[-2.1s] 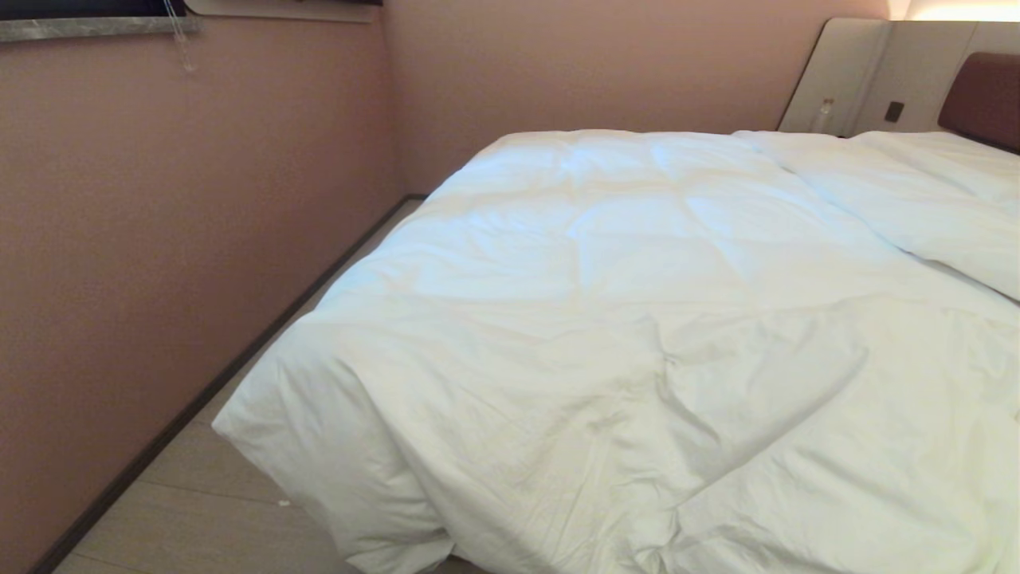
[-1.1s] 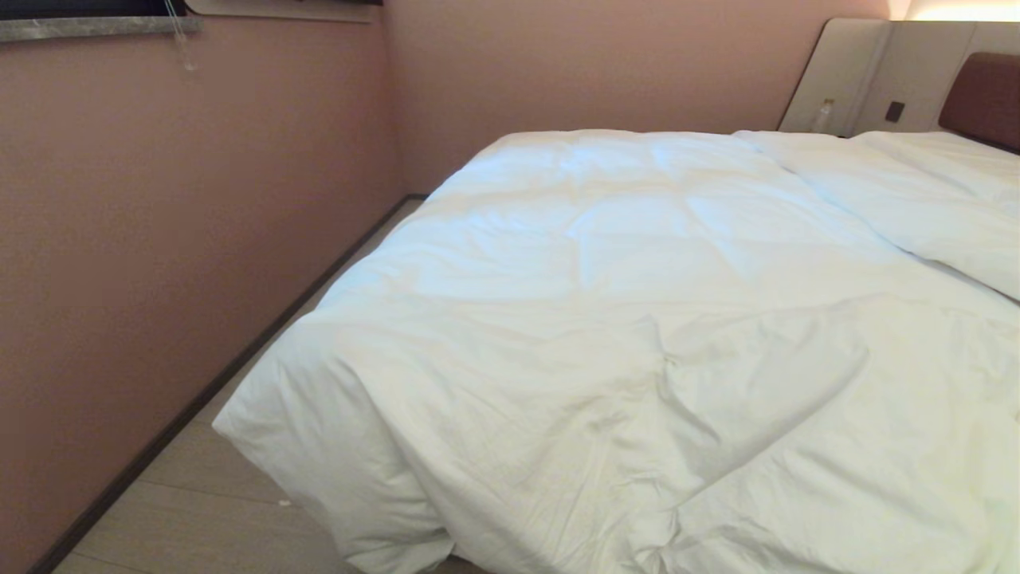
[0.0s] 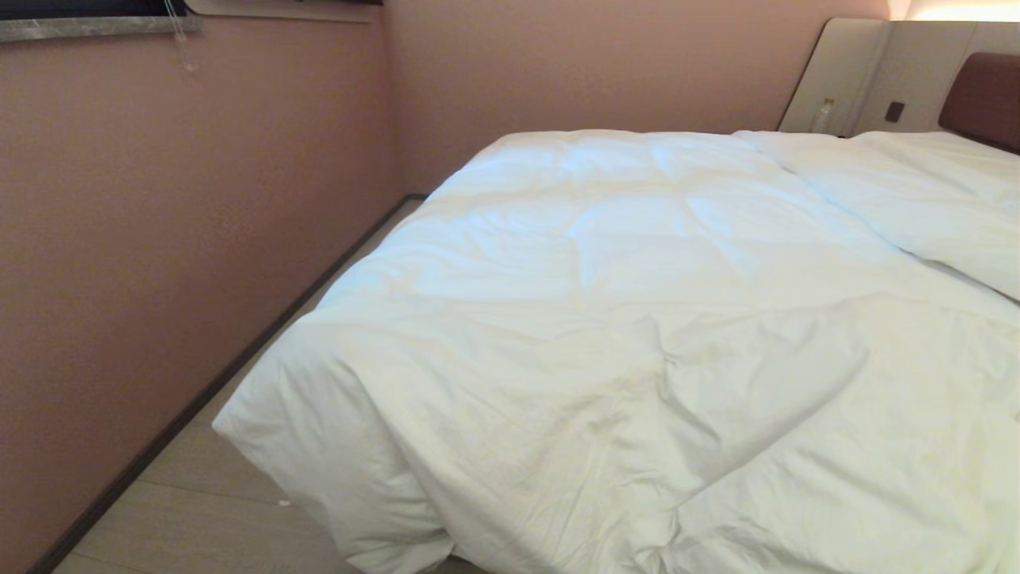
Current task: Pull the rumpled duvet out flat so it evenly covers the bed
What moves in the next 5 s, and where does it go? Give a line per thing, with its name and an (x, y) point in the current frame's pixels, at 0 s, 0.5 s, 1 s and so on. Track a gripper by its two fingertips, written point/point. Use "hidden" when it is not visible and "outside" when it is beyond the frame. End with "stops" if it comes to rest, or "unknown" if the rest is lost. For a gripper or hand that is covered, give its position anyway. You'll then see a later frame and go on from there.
robot's left gripper: outside outside outside (27, 491)/(29, 489) (227, 352)/(228, 350) (196, 389)/(196, 387) (177, 409)/(176, 407) (209, 402)/(208, 400) (237, 399)/(230, 377) (228, 415)/(219, 371) (222, 435)/(240, 416)

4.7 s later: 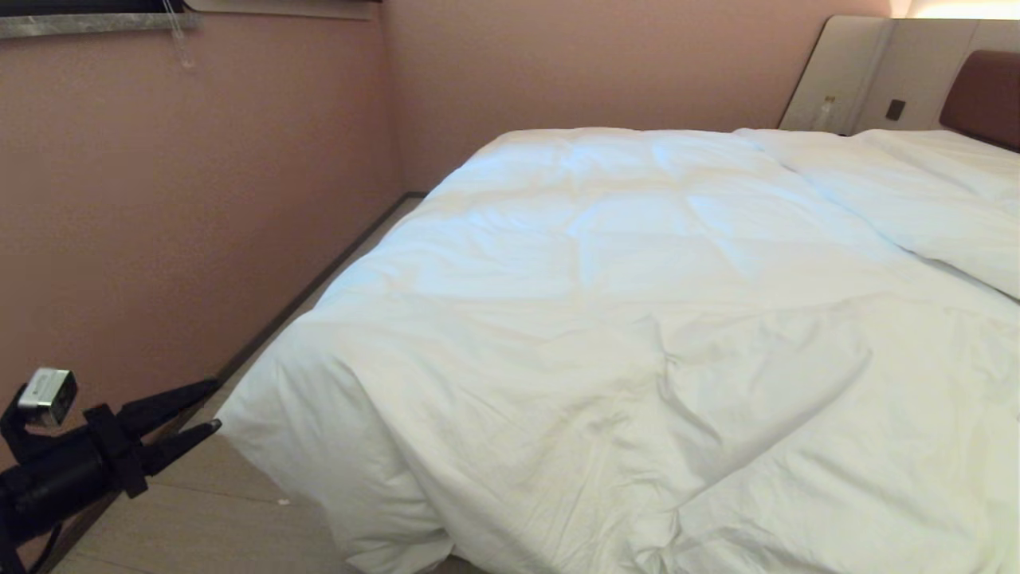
robot's left gripper: (224, 420)/(223, 382) (227, 455)/(263, 453) (236, 461)/(280, 461) (254, 472)/(303, 475) (280, 455)/(327, 459) (305, 433)/(352, 438) (322, 431)/(367, 439) (344, 436)/(346, 436) (330, 457)/(332, 457) (290, 490)/(292, 491) (233, 498)/(235, 499)

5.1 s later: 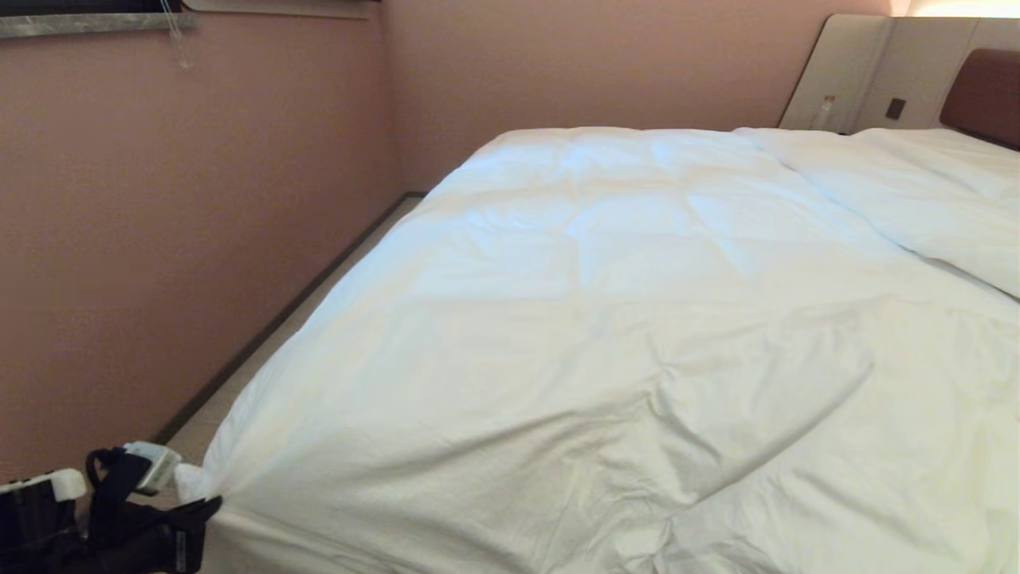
robot's left gripper: (221, 502)/(222, 502) (195, 508)/(196, 508) (194, 481)/(196, 481) (133, 352)/(135, 352) (30, 259)/(32, 258) outside outside outside outside outside outside

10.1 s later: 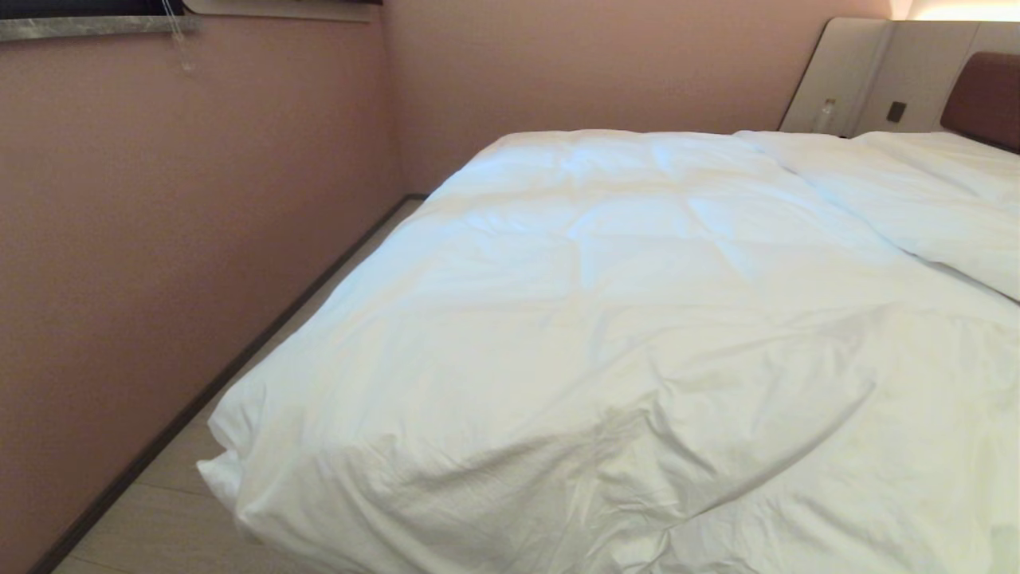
robot's left gripper: outside outside outside outside (10, 377)/(11, 374) (173, 378)/(174, 376) (191, 437)/(192, 435) (180, 479)/(181, 477) (185, 503)/(187, 501) (177, 517)/(202, 487) (172, 532)/(225, 491)

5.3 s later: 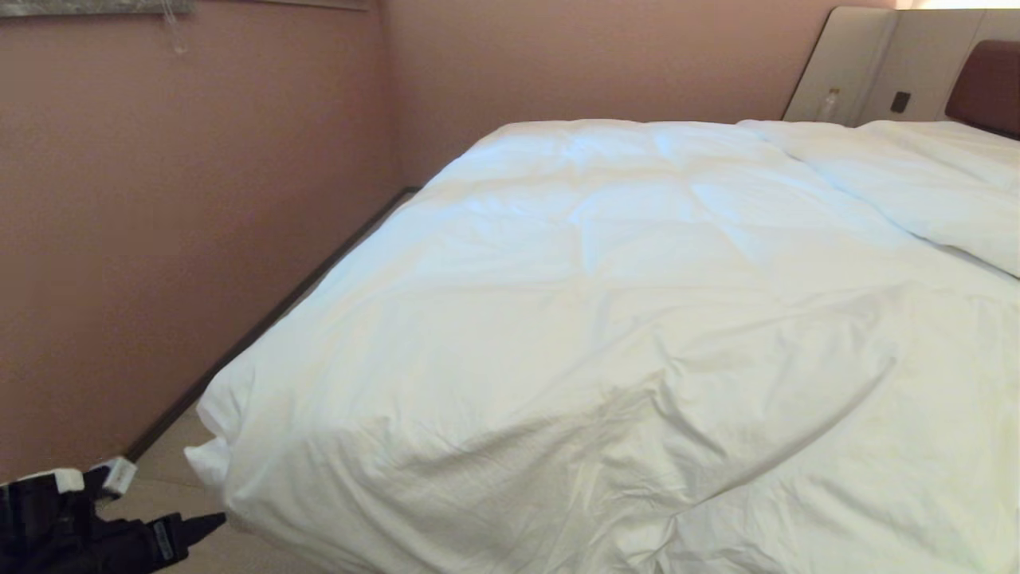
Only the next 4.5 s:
robot's left gripper: (170, 537)/(230, 511) (193, 545)/(251, 558) (236, 552)/outside (256, 532)/outside (260, 507)/(308, 541) (276, 490)/(325, 521) (283, 494)/(320, 517) (300, 506)/(302, 507) (293, 519)/(295, 520) outside

